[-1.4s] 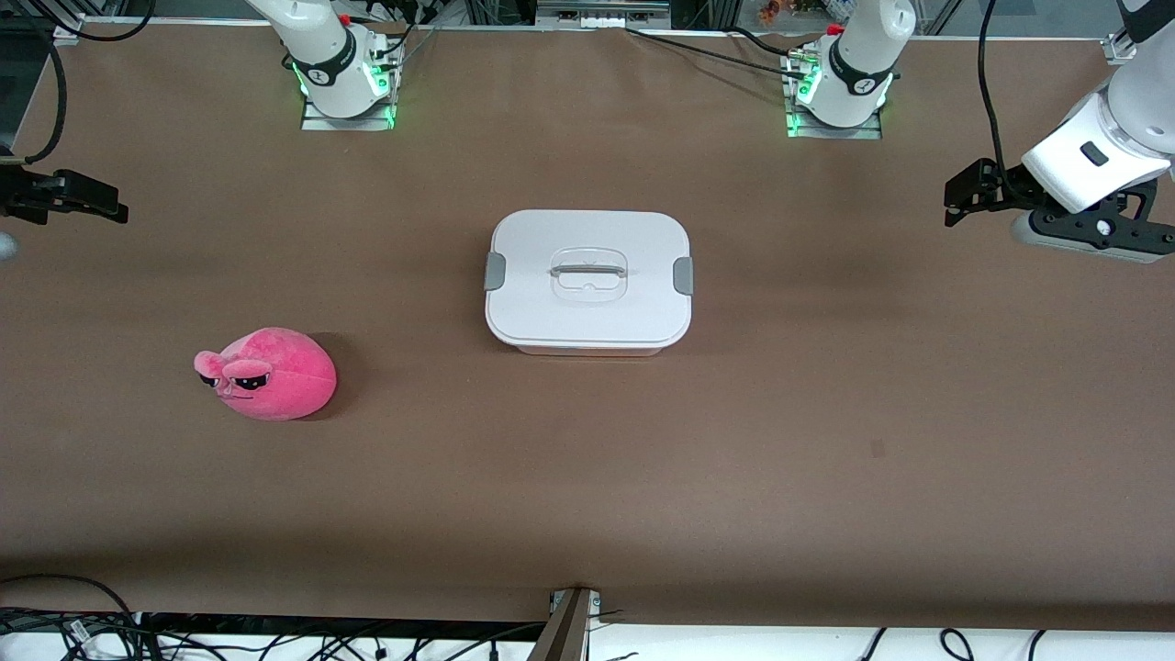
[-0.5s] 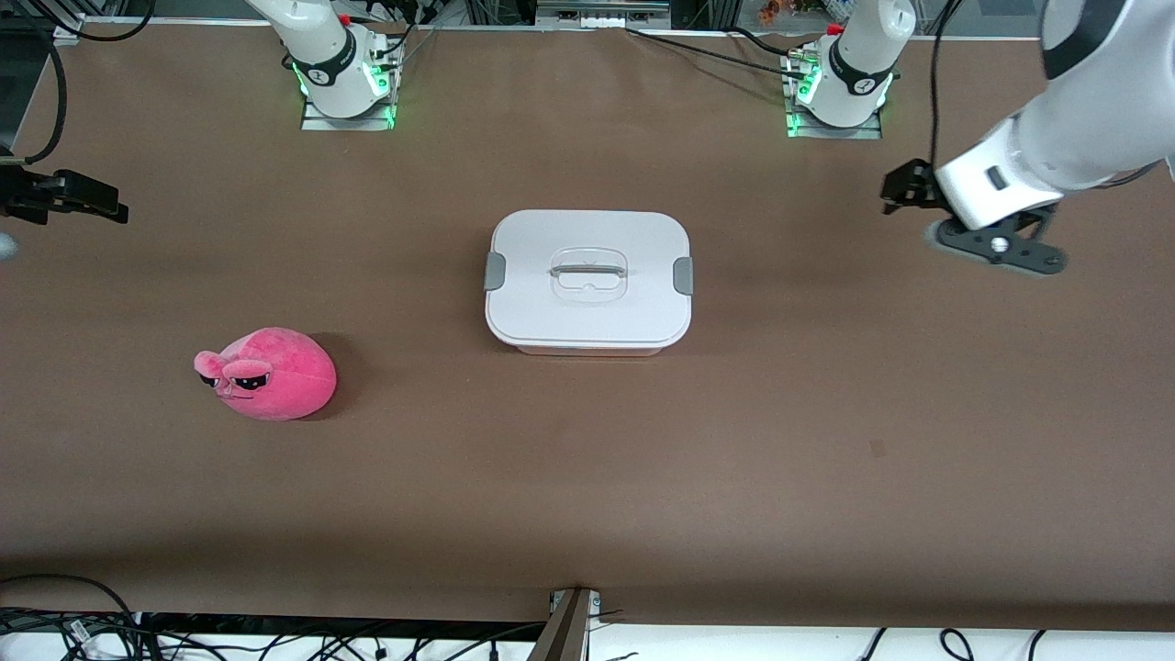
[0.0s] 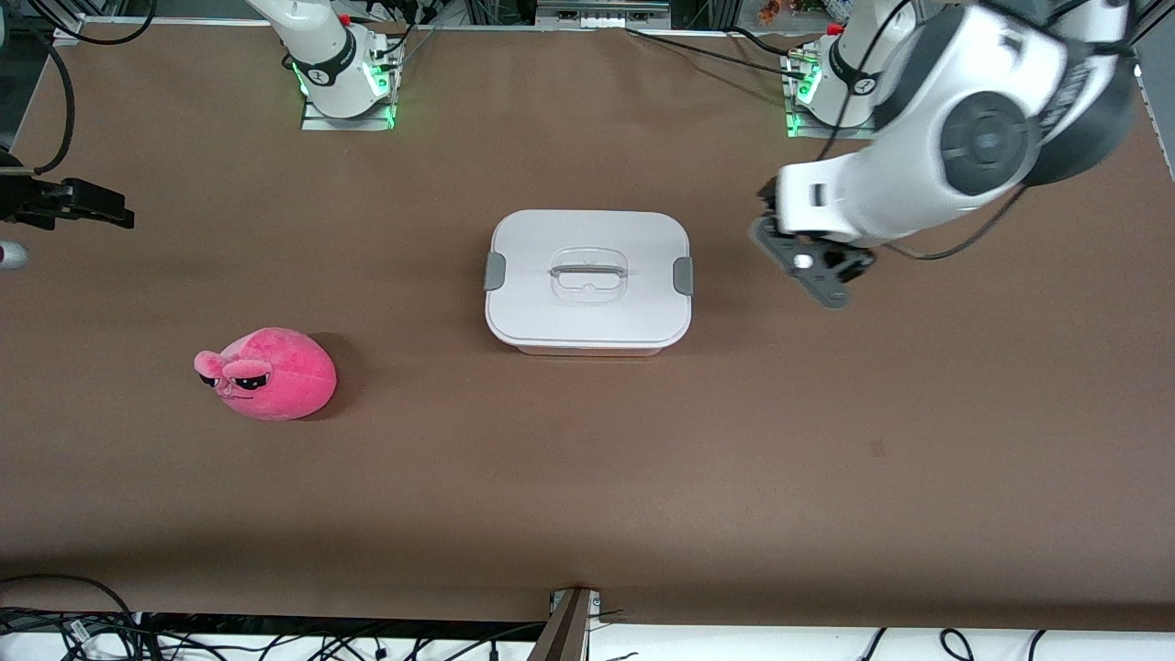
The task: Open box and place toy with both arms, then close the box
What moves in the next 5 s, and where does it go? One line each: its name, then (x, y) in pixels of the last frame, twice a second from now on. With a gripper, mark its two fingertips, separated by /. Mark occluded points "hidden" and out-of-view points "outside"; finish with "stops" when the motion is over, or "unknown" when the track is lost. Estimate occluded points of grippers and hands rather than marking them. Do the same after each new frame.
white box lid with grey clips: (589, 279) (589, 279) (589, 279) (589, 278) (593, 259) (633, 241) (713, 248) (800, 268) (887, 289) (908, 294) (906, 294)
pink plush toy: (270, 373) (270, 373) (270, 373) (270, 373) (270, 373) (270, 373) (267, 368) (263, 359) (258, 351) (294, 310) (372, 266)
robot's left gripper: (770, 215)/(817, 262) (626, 210)/(648, 265) (591, 257)/(598, 303) (593, 258)/(596, 284) (600, 253)/(600, 257) (628, 228)/(628, 232) (771, 238)/(773, 243) (924, 282)/(925, 287) stops
robot's right gripper: (56, 222)/(128, 221) (78, 240)/(147, 239) (82, 261)/(150, 258) (124, 299)/(185, 295) (171, 325)/(228, 321) (197, 340)/(251, 339) (220, 360)/(263, 358) (245, 364)/(251, 363) (232, 350)/(236, 349) (245, 302)/(249, 300) (352, 248)/(356, 245)

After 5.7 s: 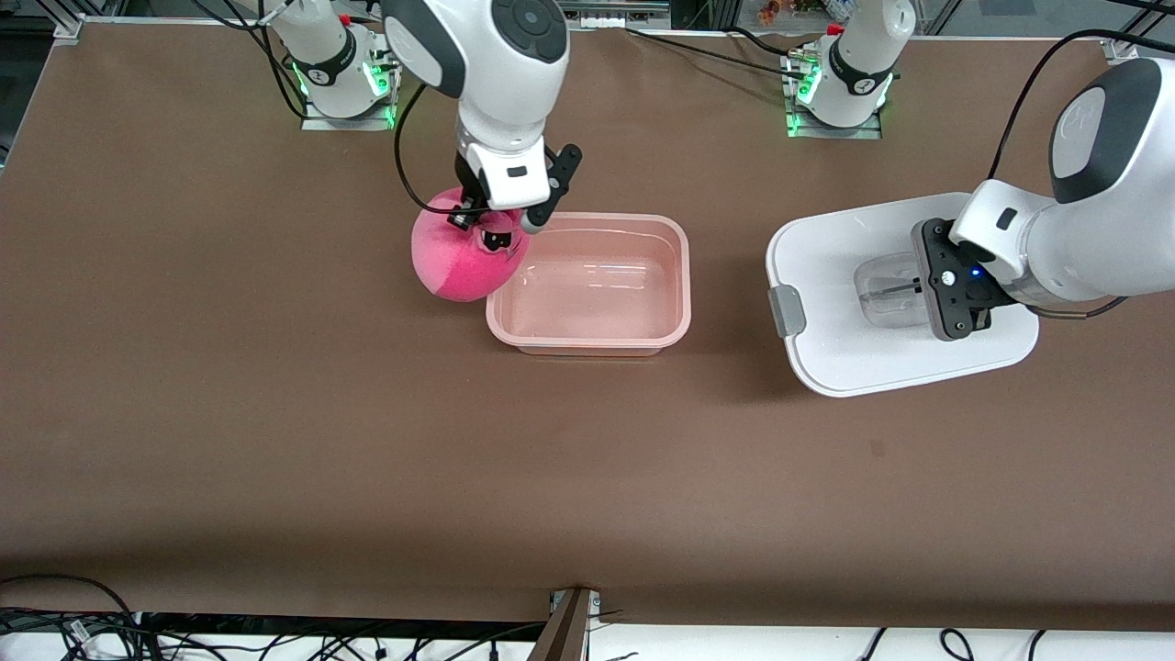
white box lid with grey clips: (903, 294) (902, 294) (901, 294) (901, 294) (892, 292) (779, 270) (670, 278) (590, 288) (588, 279) (591, 272) (592, 269)
pink plush toy: (468, 246) (489, 255) (513, 261) (577, 293) (582, 292) (582, 292) hidden hidden hidden hidden hidden
robot's left gripper: (922, 283)/(924, 288) (922, 283)/(923, 288) (922, 283)/(923, 288) (922, 283)/(923, 288) (919, 282)/(920, 287) (793, 260)/(793, 265) (637, 268)/(636, 272) (604, 280)/(603, 284) (596, 272)/(596, 276) (603, 266)/(602, 270) (604, 260)/(604, 264)
robot's right gripper: (470, 223)/(472, 220) (496, 237)/(498, 234) (522, 251)/(530, 241) (520, 242)/(560, 209) (373, 260)/(440, 232) (186, 296)/(257, 286) (140, 295)/(212, 291) (46, 262)/(131, 270) (36, 224)/(119, 225) (37, 197)/(115, 196) (59, 192)/(136, 189)

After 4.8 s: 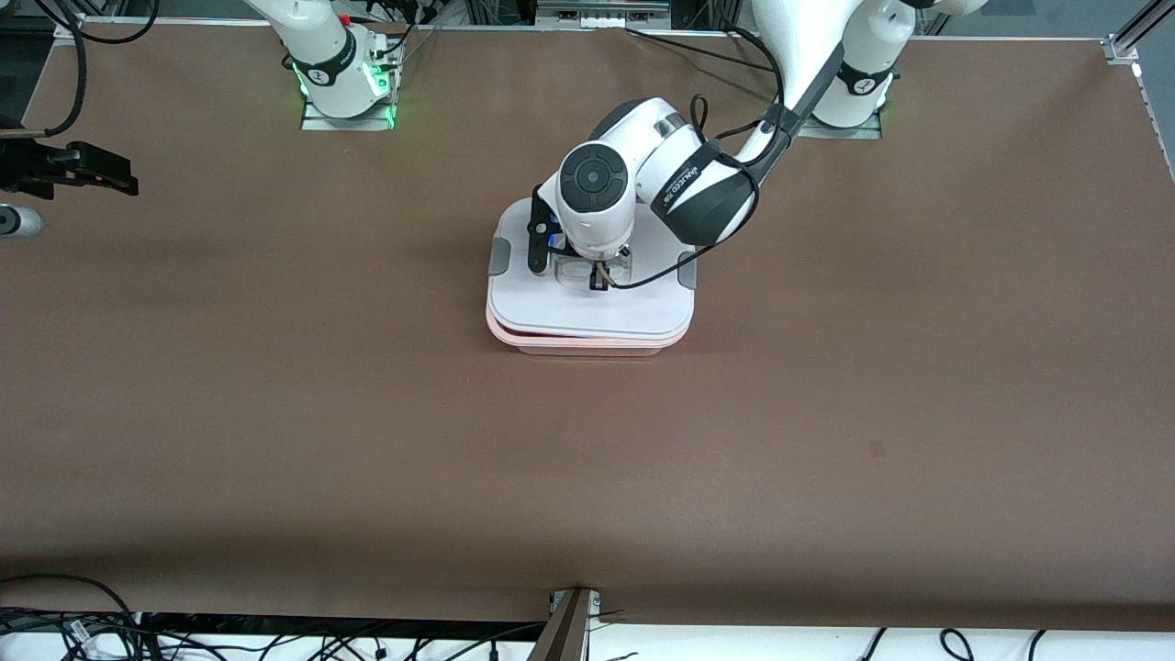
robot's left gripper: (603, 260)/(603, 264) (604, 261)/(604, 265) (600, 266)/(600, 270) (599, 271)/(599, 275) (598, 271)/(598, 275) (603, 255)/(604, 285) (690, 216)/(714, 276) (876, 262)/(928, 318) (949, 251)/(1023, 285) (939, 234)/(1016, 250) (956, 240)/(1033, 251)
robot's right gripper: (53, 191)/(131, 188) (64, 195)/(140, 191) (63, 201)/(140, 197) (65, 204)/(141, 200) (66, 207)/(142, 203) stops

